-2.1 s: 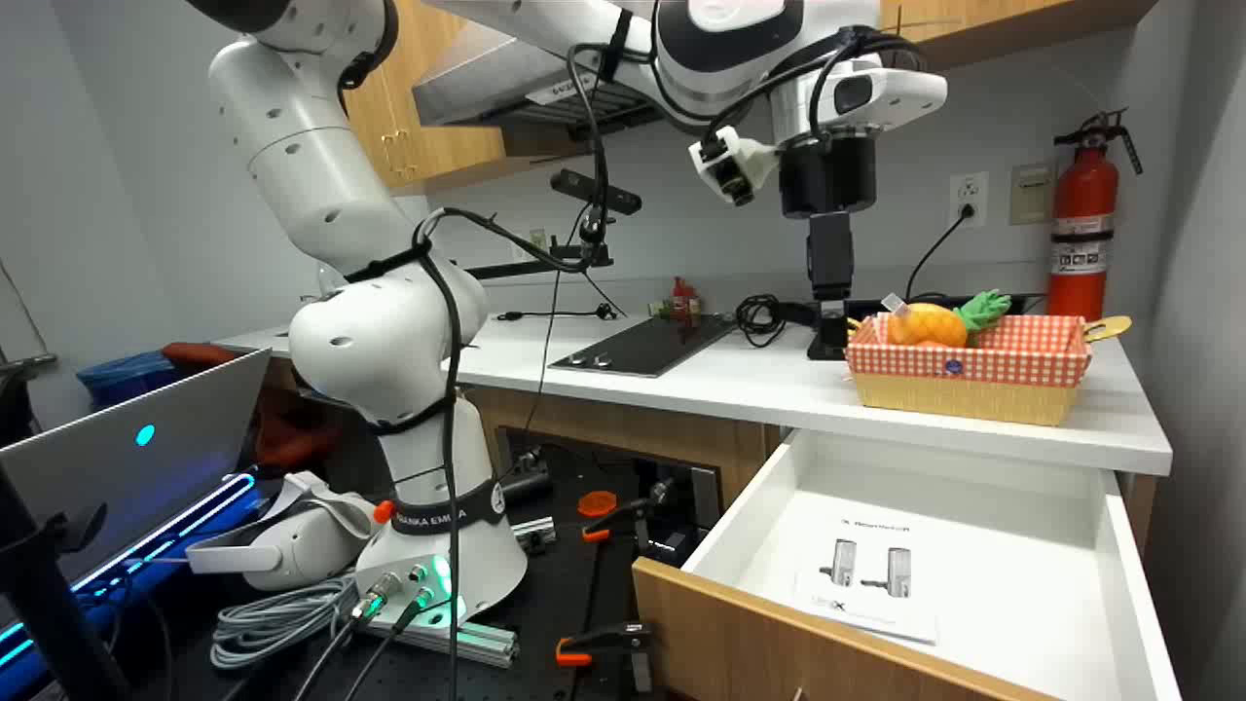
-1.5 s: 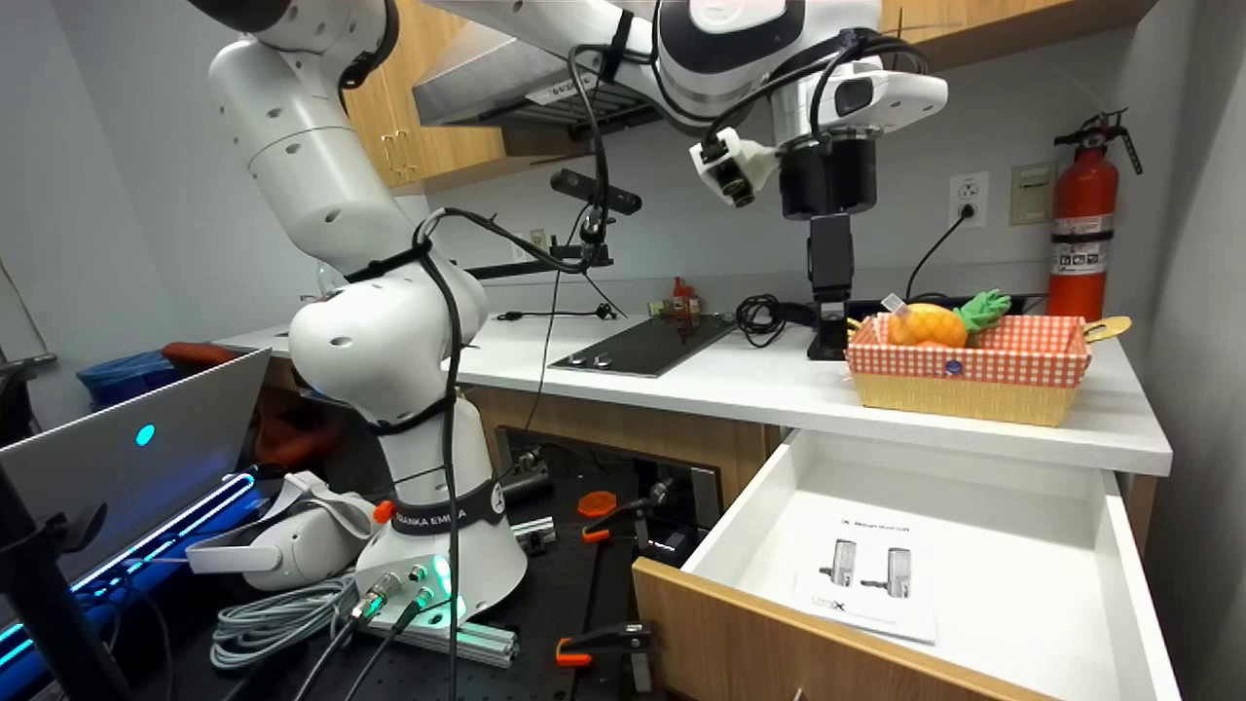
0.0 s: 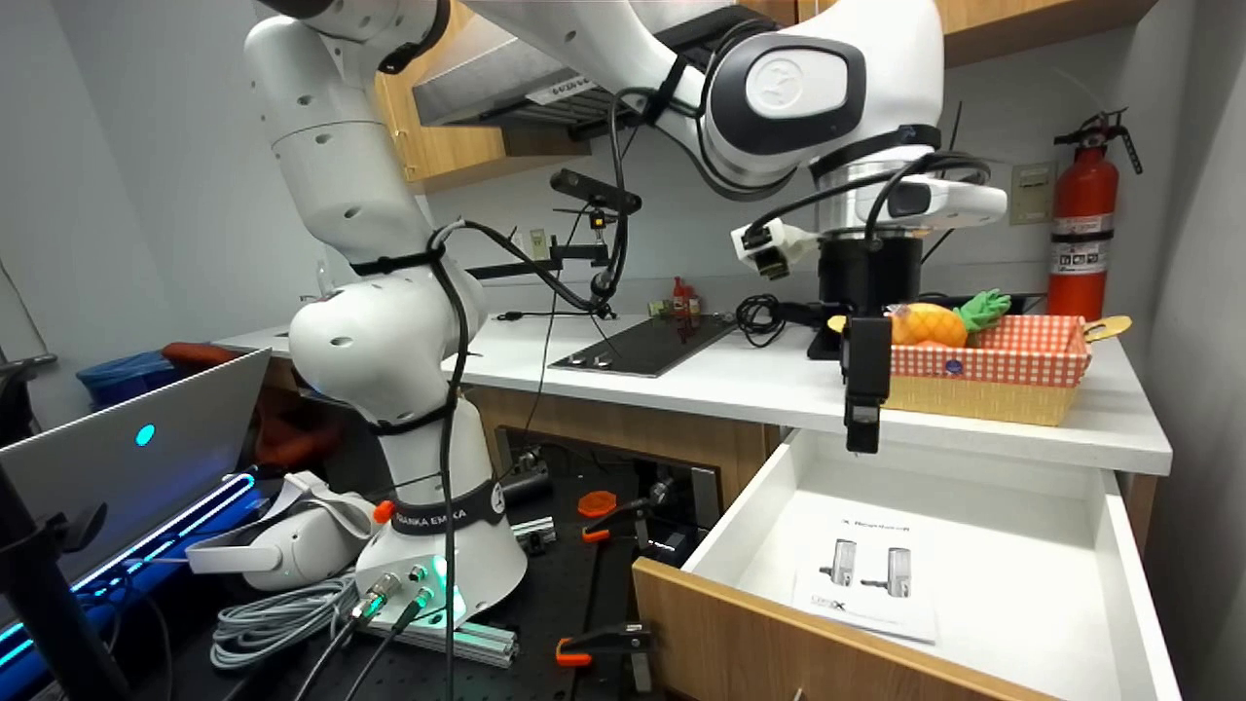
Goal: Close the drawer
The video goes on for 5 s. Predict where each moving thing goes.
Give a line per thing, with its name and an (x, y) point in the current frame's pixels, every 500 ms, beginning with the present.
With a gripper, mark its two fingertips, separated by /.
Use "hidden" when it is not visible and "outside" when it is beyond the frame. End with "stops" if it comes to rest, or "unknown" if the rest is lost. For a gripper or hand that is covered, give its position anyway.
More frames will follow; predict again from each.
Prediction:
wooden drawer: (911, 611) (911, 611) (911, 611) (911, 611) (911, 611) (911, 611) (913, 606) (928, 578) (944, 541) (956, 507) (960, 498)
gripper: (865, 449)/(859, 427) (913, 560)/(902, 525) (993, 666)/(974, 614) outside outside outside outside (881, 649)/(881, 649) (836, 534)/(836, 533) (811, 475)/(812, 474) (842, 442)/(842, 441)

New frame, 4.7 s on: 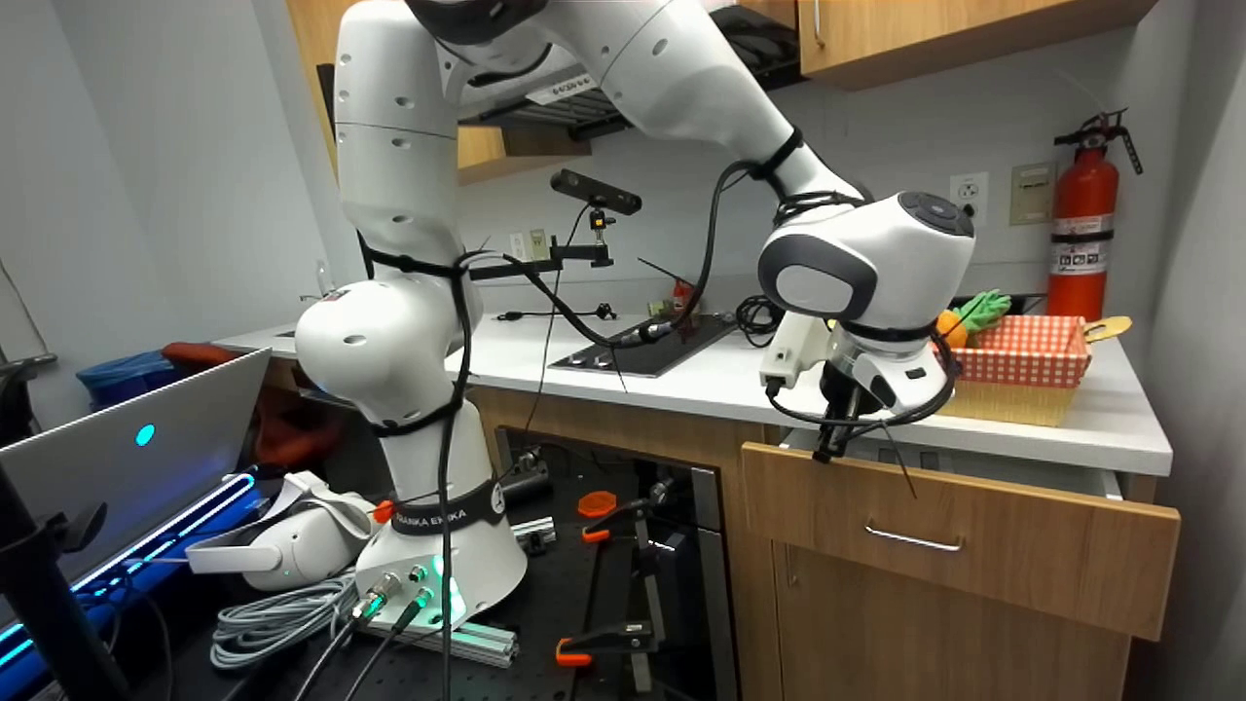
gripper: (819, 460)/(819, 460) (848, 444)/(848, 443) (836, 481)/(836, 480) (815, 496)/(815, 496) (807, 486)/(807, 485) (804, 476)/(804, 476) (808, 467)/(808, 467) (807, 459)/(807, 458) (836, 465)/(836, 464) (869, 458)/(869, 458) (906, 430)/(906, 430)

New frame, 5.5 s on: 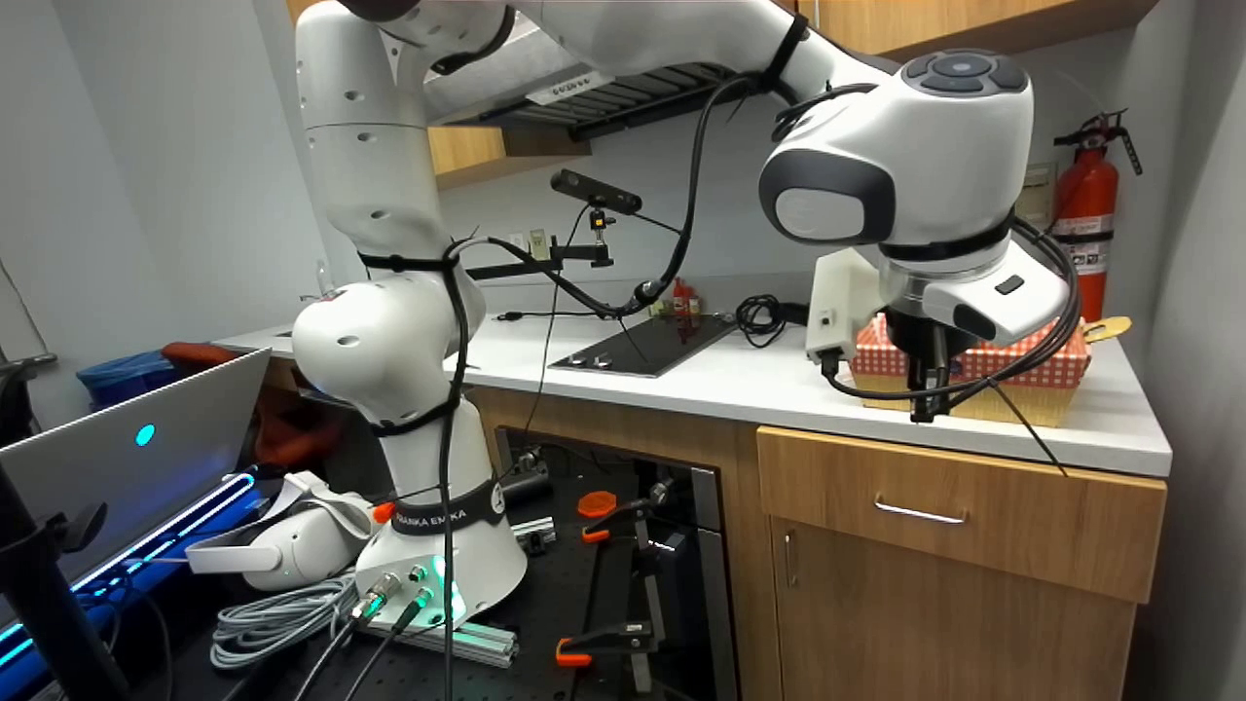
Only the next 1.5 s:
gripper: (920, 421)/(920, 417) (934, 435)/(928, 393) (946, 440)/(937, 372) (944, 444)/(936, 375)

